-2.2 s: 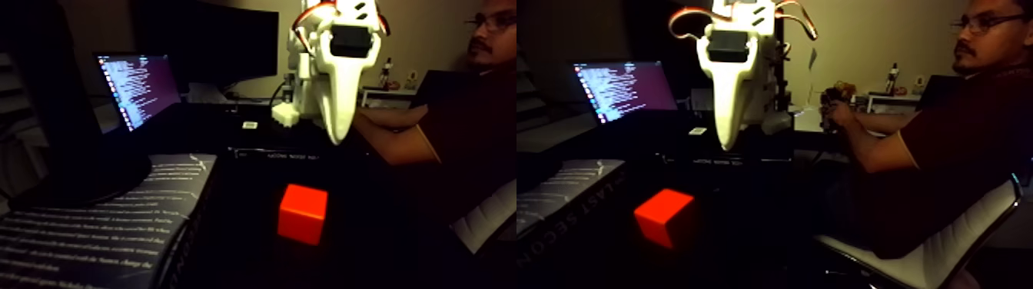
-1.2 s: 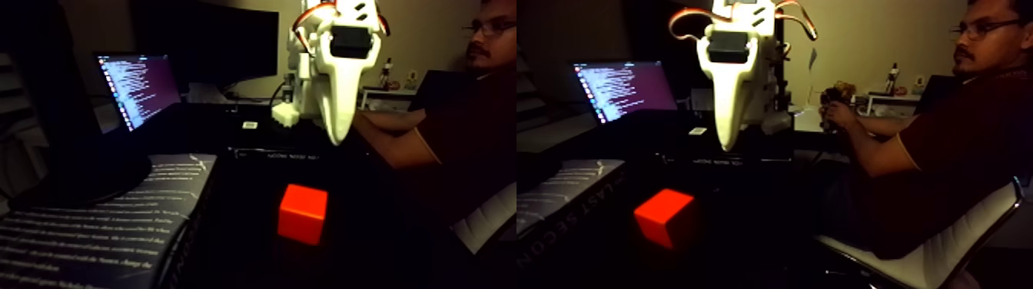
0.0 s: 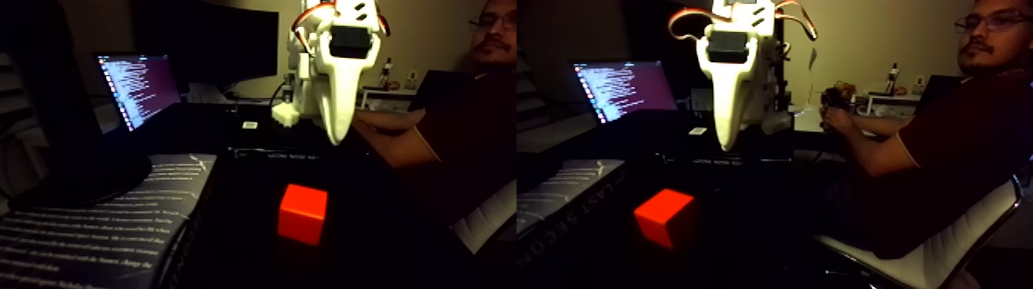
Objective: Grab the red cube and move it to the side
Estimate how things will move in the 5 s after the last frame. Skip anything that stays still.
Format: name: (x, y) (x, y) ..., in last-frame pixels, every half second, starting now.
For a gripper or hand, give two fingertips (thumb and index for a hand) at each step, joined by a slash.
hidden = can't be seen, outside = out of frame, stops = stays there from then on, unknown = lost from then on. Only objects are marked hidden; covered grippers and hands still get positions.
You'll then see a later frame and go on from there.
white gripper: (333, 137)/(339, 142) (333, 137)/(339, 142) (329, 132)/(336, 136) (333, 126)/(347, 121) (310, 147)/(352, 152) (296, 153)/(352, 163) (281, 158)/(353, 174) (274, 166)/(355, 186) (278, 176)/(359, 199) (282, 186)/(363, 211) (278, 191)/(353, 218)

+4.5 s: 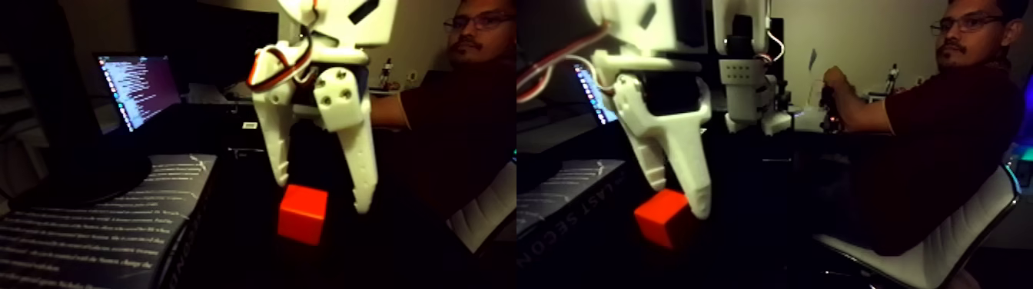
red cube: (302, 215) (302, 215) (302, 215) (302, 215) (300, 214) (292, 213) (285, 211) (285, 182) (241, 137) (193, 125) (162, 134)
white gripper: (282, 186)/(363, 211) (278, 191)/(353, 218) (273, 197)/(344, 224) (270, 202)/(336, 229) (275, 202)/(336, 226) (276, 201)/(323, 218) (274, 198)/(315, 215) (272, 167)/(318, 185) (237, 123)/(277, 143) (199, 114)/(224, 133) (173, 128)/(185, 143)

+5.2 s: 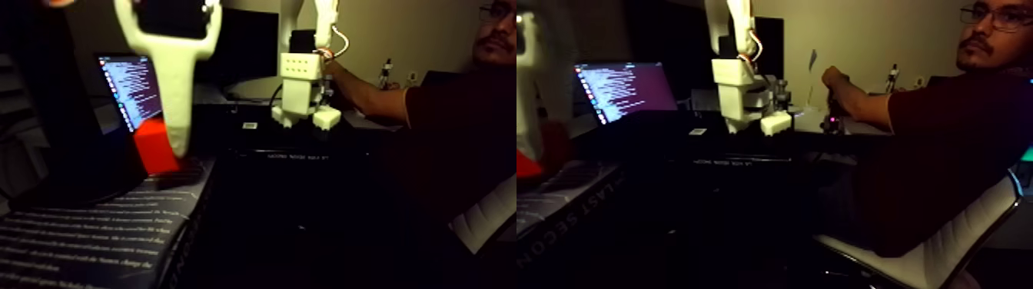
red cube: (158, 147) (147, 160) (152, 177) stops
white gripper: (168, 140)/(179, 157) (157, 155)/(167, 171) (159, 167)/(169, 183) (158, 167)/(171, 186) (175, 108)/(189, 124) (245, 90)/(285, 98) (315, 94)/(378, 98) (322, 122)/(379, 129) (333, 140)/(384, 142) (338, 147)/(371, 144) (335, 141)/(344, 141)
operator's hand: (321, 63)/(316, 58) (321, 63)/(316, 58) (321, 63)/(316, 58) (321, 63)/(316, 58) (324, 67)/(320, 61) (329, 74)/(327, 68) (335, 83)/(333, 76) (337, 92)/(333, 86) outside outside outside

